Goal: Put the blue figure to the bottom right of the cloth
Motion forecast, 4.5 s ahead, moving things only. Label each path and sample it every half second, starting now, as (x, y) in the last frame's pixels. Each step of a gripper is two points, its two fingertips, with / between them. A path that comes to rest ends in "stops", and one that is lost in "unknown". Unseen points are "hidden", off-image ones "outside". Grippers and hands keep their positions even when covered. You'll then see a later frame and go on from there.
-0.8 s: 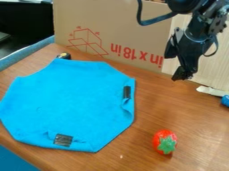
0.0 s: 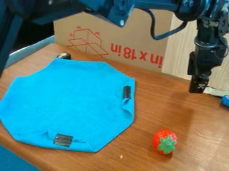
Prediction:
blue figure: (227, 101) (227, 101) (227, 101) (227, 101) (227, 103) (220, 107) (181, 89) (130, 77) (106, 90) (105, 97)
black robot gripper: (190, 74)/(195, 92) (203, 78)/(207, 95) (219, 84)/(222, 99) (225, 95)/(227, 108) (225, 101)/(228, 112) (216, 106)/(221, 115) (175, 88)/(183, 99) (122, 77)/(134, 86) (97, 92)/(110, 99) (97, 99)/(109, 106)

